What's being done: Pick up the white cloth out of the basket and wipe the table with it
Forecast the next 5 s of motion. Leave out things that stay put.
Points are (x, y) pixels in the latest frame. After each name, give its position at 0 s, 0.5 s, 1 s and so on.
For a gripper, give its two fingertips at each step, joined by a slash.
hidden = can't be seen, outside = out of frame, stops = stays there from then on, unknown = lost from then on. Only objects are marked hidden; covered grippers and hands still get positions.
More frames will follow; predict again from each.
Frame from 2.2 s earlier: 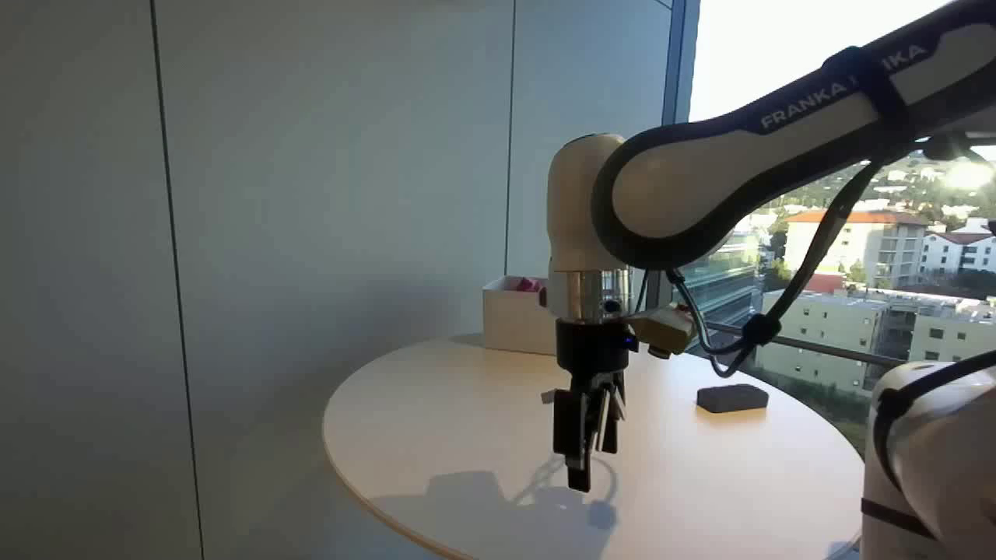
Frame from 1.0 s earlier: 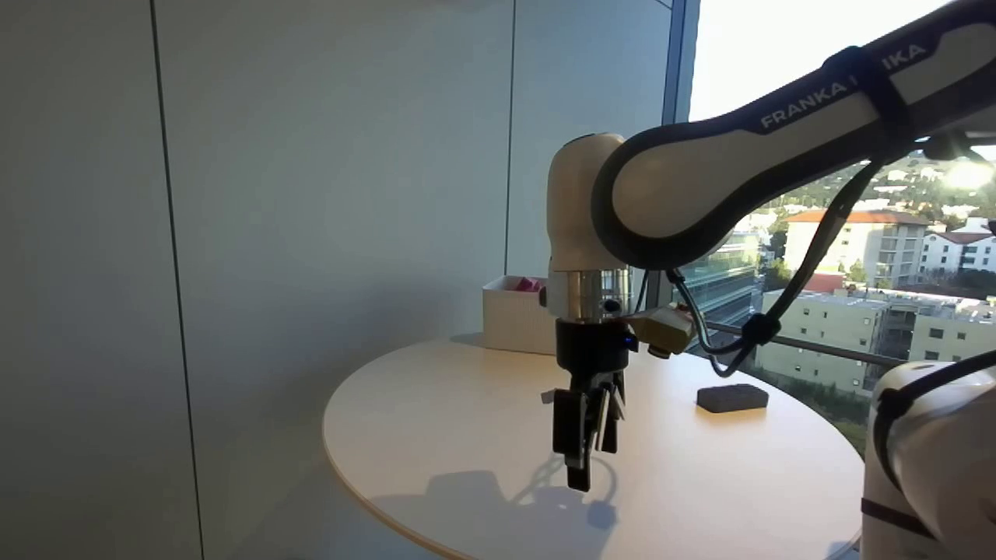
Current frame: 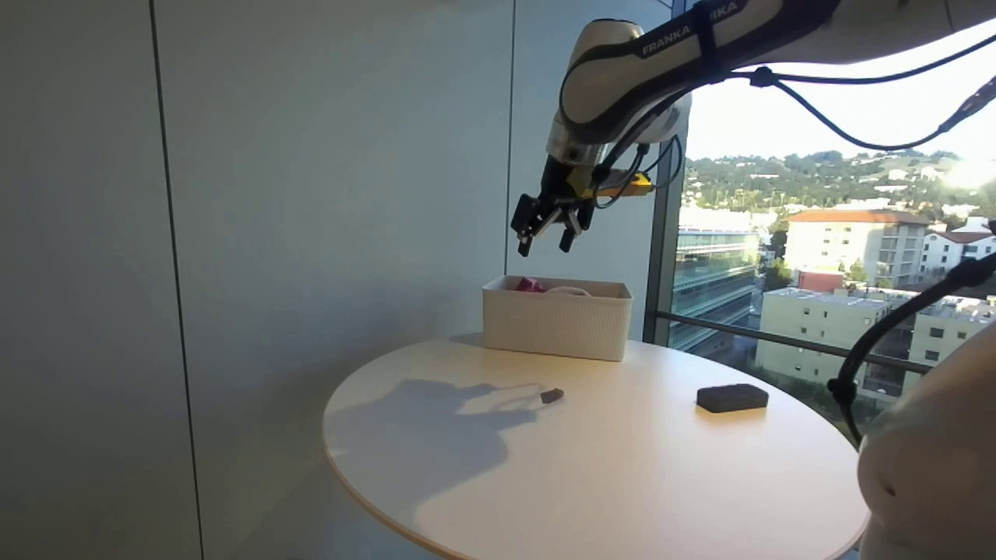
gripper: (562, 251)/(524, 256) (555, 232)/(515, 234) (556, 235)/(517, 236) (561, 244)/(522, 245) (580, 251)/(543, 248) (587, 270)/(554, 267) (590, 285)/(559, 281) (595, 301)/(565, 298) (584, 305)/(566, 302) (574, 307)/(573, 306) (568, 278)/(565, 277)

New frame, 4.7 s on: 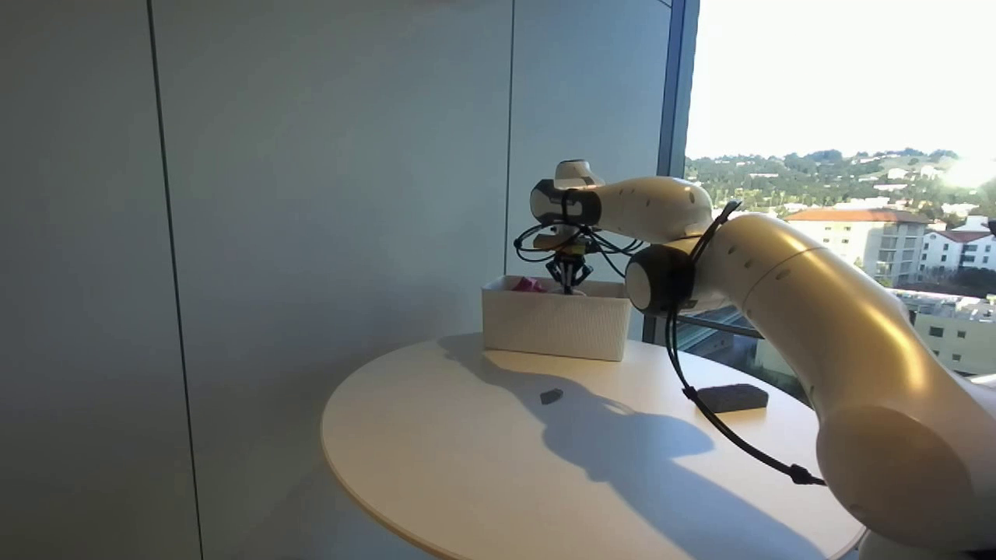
white cloth: (566, 306) (566, 306) (566, 306) (566, 306) (566, 306) (566, 306) (566, 294) (565, 273) (583, 243) (615, 248) (609, 307)
gripper: (571, 296)/(569, 296) (570, 277)/(562, 275) (575, 289)/(552, 284) (575, 294)/(550, 285) (573, 308)/(555, 301) (567, 309)/(562, 307) (564, 296)/(562, 295) (560, 241)/(557, 239) (576, 189)/(572, 188) (619, 177)/(615, 177) (608, 251)/(604, 251)

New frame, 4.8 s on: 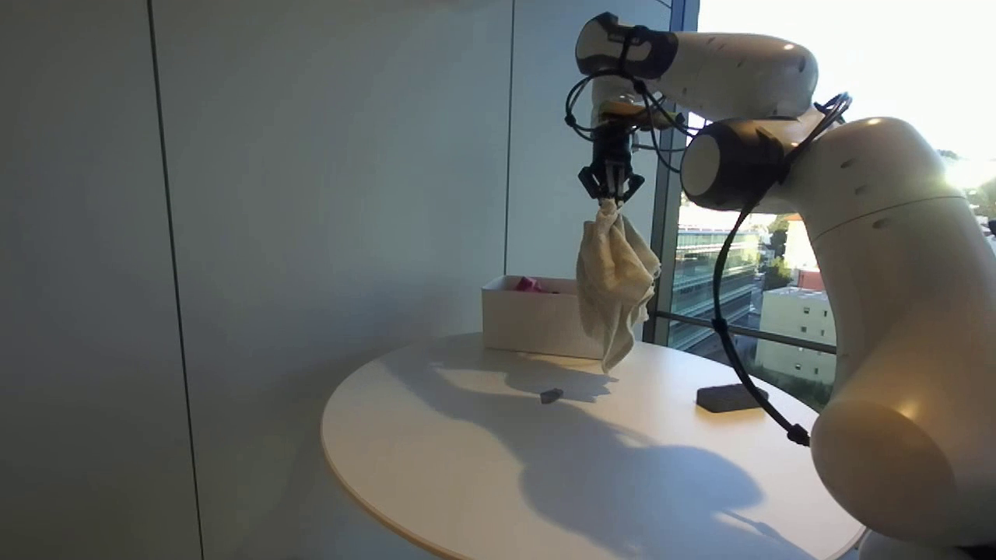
white cloth: (615, 280) (600, 347) (592, 364) (585, 377) (579, 389) (580, 390) (580, 391) (580, 392) (578, 392) (556, 390) (529, 387)
gripper: (615, 219)/(611, 219) (598, 298)/(594, 299) (581, 359)/(577, 360) (561, 381)/(557, 382) (560, 385)/(549, 386) (564, 383)/(546, 385) (574, 355)/(541, 355) (596, 388)/(561, 384) (586, 402)/(567, 400) (568, 404)/(562, 405) (521, 392)/(516, 393)

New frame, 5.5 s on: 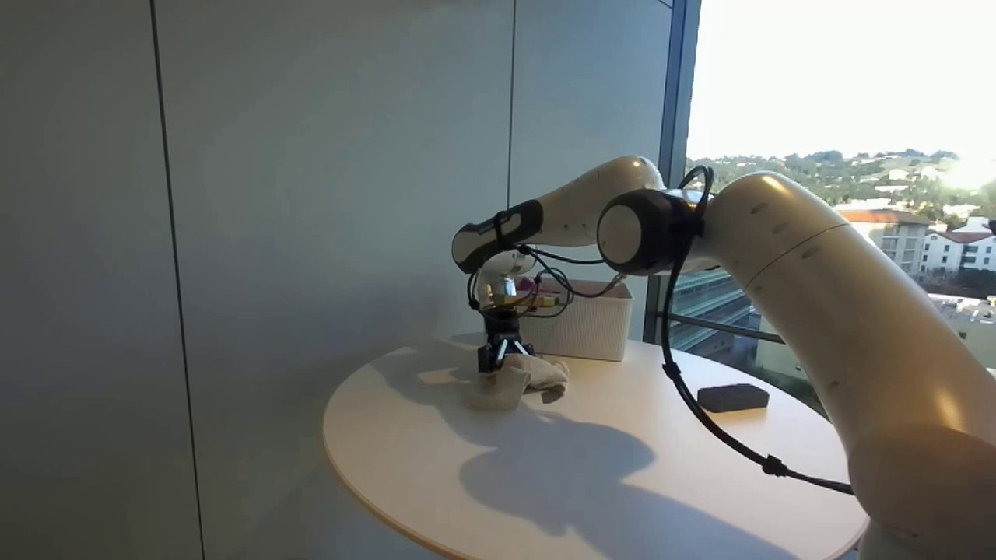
white cloth: (517, 383) (552, 390) (588, 396) (617, 403) (566, 407) (530, 392) (506, 378) (519, 378) (567, 397) (614, 409) (603, 372)
gripper: (517, 390)/(512, 391) (566, 392)/(560, 393) (619, 404)/(614, 404) (619, 409)/(616, 410) (561, 411)/(558, 413) (516, 395)/(513, 397) (494, 380)/(491, 381) (503, 379)/(499, 379) (556, 399)/(552, 400) (616, 420)/(611, 420) (597, 374)/(594, 375)

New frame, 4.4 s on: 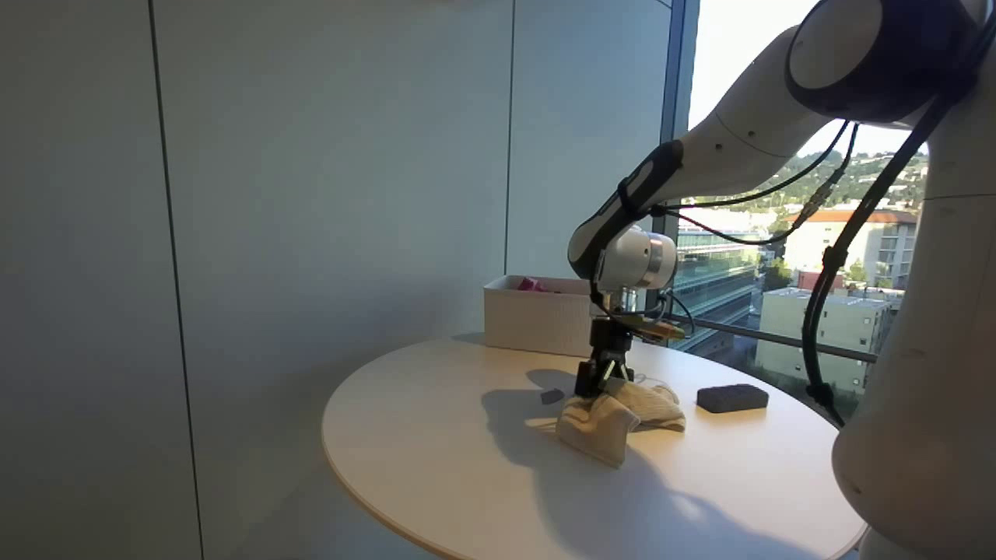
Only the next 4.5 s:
white cloth: (616, 417) (605, 380) (594, 343) (565, 307) (549, 267) (558, 268) (556, 297) stops
gripper: (605, 418)/(601, 418) (603, 386)/(600, 387) (583, 318)/(579, 319) (546, 274)/(542, 276) (551, 229)/(547, 229) (567, 238)/(562, 238) (560, 281)/(545, 283) (548, 251)/(517, 253) (548, 275)/(514, 271) (601, 331)/(565, 320)

